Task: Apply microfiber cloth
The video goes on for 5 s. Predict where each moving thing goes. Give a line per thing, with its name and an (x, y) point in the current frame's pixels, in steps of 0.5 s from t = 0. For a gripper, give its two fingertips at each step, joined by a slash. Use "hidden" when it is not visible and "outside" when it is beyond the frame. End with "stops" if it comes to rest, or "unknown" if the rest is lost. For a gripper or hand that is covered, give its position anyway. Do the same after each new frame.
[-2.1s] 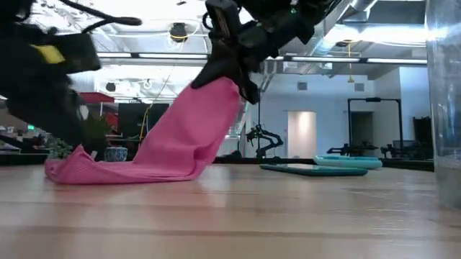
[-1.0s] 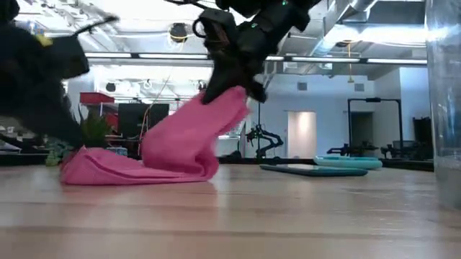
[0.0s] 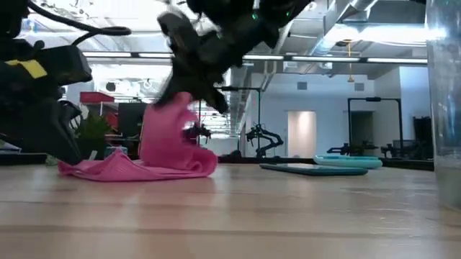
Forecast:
pink microfiber cloth: (147, 146) (138, 154) (132, 150) (131, 148) (132, 137) (117, 164) (117, 164) (117, 164) (118, 164) (121, 165) (126, 159)
left gripper: (75, 165)/(82, 160) (79, 153)/(90, 144) (77, 81)/(97, 57) (80, 59)/(105, 34) (79, 64)/(108, 47) (79, 66)/(111, 50) (101, 113)/(122, 104) (112, 146)/(127, 143) (117, 156)/(133, 154) (131, 161)/(141, 158) (133, 148)/(137, 144)
right gripper: (155, 106)/(160, 108) (126, 124)/(136, 129) (111, 100)/(140, 116) (102, 89)/(134, 107) (102, 58)/(137, 77) (118, 78)/(133, 102) (141, 119)/(150, 126) (156, 146)/(161, 142) (156, 147)/(162, 143) (156, 147)/(162, 144) (168, 152)/(174, 149)

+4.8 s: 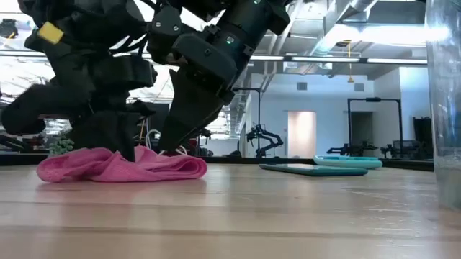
pink microfiber cloth: (122, 165) (132, 150) (131, 146) (134, 146) (135, 145) (137, 148) (144, 157) (164, 158) (184, 158) stops
left gripper: (133, 163)/(136, 158) (135, 127)/(138, 123) (137, 120)/(140, 116) (143, 117)/(147, 112) (146, 114)/(150, 109) (134, 123)/(138, 117) (99, 149)/(105, 138) (101, 152)/(109, 140) (101, 153)/(110, 138) (103, 143)/(114, 133) (107, 134)/(117, 129)
right gripper: (160, 150)/(166, 147) (181, 155)/(187, 153) (184, 152)/(189, 150) (181, 142)/(186, 141) (170, 137)/(175, 135) (180, 145)/(185, 144) (200, 150)/(206, 150) (220, 151)/(226, 150) (241, 149)/(246, 147) (226, 145)/(220, 138) (215, 165)/(208, 154)

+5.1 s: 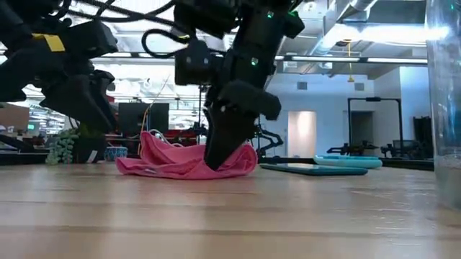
pink microfiber cloth: (187, 159) (185, 159) (183, 159) (182, 160) (183, 163) (193, 168) (232, 180) stops
left gripper: (108, 132)/(117, 128) (120, 127)/(131, 122) (133, 121)/(144, 116) (144, 120)/(155, 115) (149, 139)/(158, 134) (148, 144)/(157, 136) (131, 111)/(150, 87) (153, 127)/(164, 114) (175, 105)/(182, 99) (193, 104)/(198, 98) (209, 108)/(213, 101)
right gripper: (213, 170)/(207, 158) (203, 162)/(201, 154) (193, 154)/(195, 151) (191, 148)/(195, 148) (220, 153)/(218, 150) (246, 151)/(240, 146) (256, 138)/(253, 131) (246, 173)/(243, 164) outside outside outside

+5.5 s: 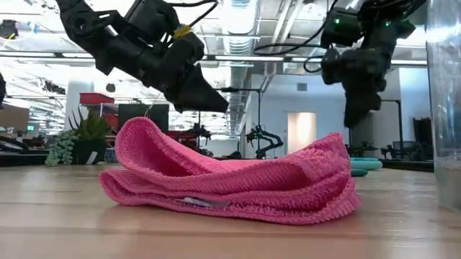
pink microfiber cloth: (230, 178) (230, 178) (230, 178) (230, 178) (230, 178) (230, 178) (230, 178) (239, 178) (247, 177) (259, 174) (276, 159)
black tablet with blue edge: (314, 170) (317, 169) (320, 168) (307, 139) (295, 110) (280, 81) (254, 53) (261, 35) (268, 16) (275, 2) (278, 2)
left gripper: (225, 112)/(228, 104) (246, 139)/(254, 133) (268, 165)/(279, 161) (237, 142)/(246, 138) (205, 119)/(213, 114) (189, 94)/(194, 90) (234, 65)/(232, 59) (237, 104)/(237, 98) (239, 142)/(242, 137) (240, 170)/(245, 165) (234, 146)/(240, 139)
right gripper: (349, 127)/(346, 124) (356, 147)/(351, 147) (363, 167)/(356, 171) (337, 134)/(334, 138) (311, 101)/(312, 104) (285, 70)/(289, 73) (263, 45)/(267, 49) (269, 29)/(273, 32) (274, 13)/(279, 15) (280, 0)/(285, 2) (284, 0)/(289, 2)

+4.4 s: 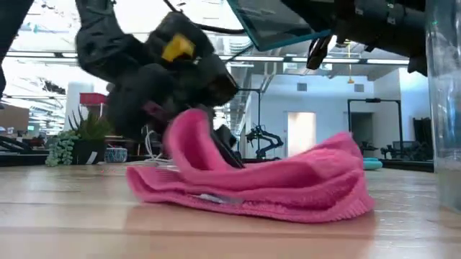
pink microfiber cloth: (254, 176) (282, 163) (252, 142) (239, 166) (239, 166) (239, 166) (249, 147) (254, 125) (251, 143) (249, 159) (254, 161)
black tablet with blue edge: (274, 1) (278, 3) (277, 0) (273, 6) (272, 14) (269, 18) (270, 11) (270, 3) (269, 10) (269, 17) (272, 27)
left gripper: (241, 173)/(246, 168) (236, 160)/(242, 153) (230, 91)/(234, 86) (211, 117)/(213, 112) (171, 149)/(179, 135) (167, 153)/(181, 140) (212, 118)/(215, 107) (236, 62)/(235, 52) (217, 84)/(210, 65) (205, 105)/(195, 82) (218, 124)/(219, 116)
right gripper: (279, 0)/(284, 1) (284, 0)/(289, 2) (286, 0)/(291, 0) (282, 8)/(286, 11) (279, 17)/(283, 20) (277, 20)/(281, 23) (278, 14)/(282, 17) (279, 8)/(283, 11) (277, 14)/(282, 17) (276, 20)/(281, 22) (279, 24)/(283, 27)

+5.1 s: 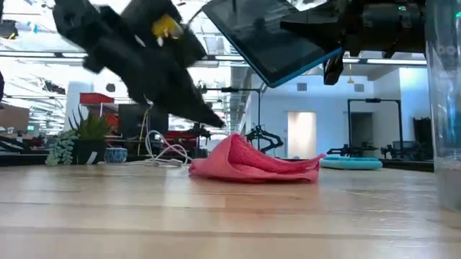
black tablet with blue edge: (272, 30) (247, 38) (221, 46) (223, 55) (231, 66) (235, 77) (238, 69) (241, 61) (239, 72) (249, 91) (252, 100)
clear plastic bottle: (447, 103) (447, 103) (447, 103) (447, 103) (447, 103) (446, 103) (445, 102) (443, 102) (418, 95) (407, 92) (400, 91)
left gripper: (220, 127)/(224, 123) (212, 101)/(213, 96) (203, 74)/(201, 68) (212, 81)/(209, 75) (223, 96)/(220, 91) (223, 107)/(220, 103) (226, 101)/(223, 97) (230, 95)/(226, 92) (228, 106)/(225, 102) (239, 118)/(236, 114) (250, 124)/(247, 120)
right gripper: (279, 24)/(284, 28) (254, 32)/(259, 35) (229, 39)/(233, 42) (233, 52)/(237, 52) (243, 64)/(246, 60) outside outside outside outside outside outside

